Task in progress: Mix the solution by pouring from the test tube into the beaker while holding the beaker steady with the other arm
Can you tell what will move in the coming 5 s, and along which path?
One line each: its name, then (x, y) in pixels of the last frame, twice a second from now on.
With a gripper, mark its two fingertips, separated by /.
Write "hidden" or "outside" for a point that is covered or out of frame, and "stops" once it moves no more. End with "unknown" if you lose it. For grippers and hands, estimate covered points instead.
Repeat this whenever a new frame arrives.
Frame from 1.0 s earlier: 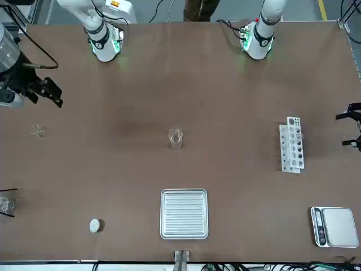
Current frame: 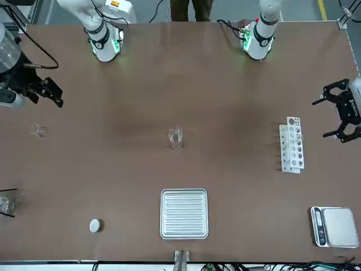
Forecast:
left gripper: (61, 107)/(36, 103) (62, 108)/(36, 104) (62, 109)/(37, 105) (62, 109)/(37, 105) (61, 110)/(37, 106) (62, 111)/(37, 107) (63, 112)/(39, 108) (65, 113)/(41, 110) stops
right gripper: (312, 104)/(323, 136) (303, 111)/(320, 136) (303, 118)/(325, 136) (306, 126)/(330, 137) (312, 129)/(338, 136) (310, 129)/(337, 136) (309, 128)/(336, 134) (307, 127)/(335, 132) (306, 126)/(333, 130) (299, 125)/(326, 130) (300, 125)/(326, 130)

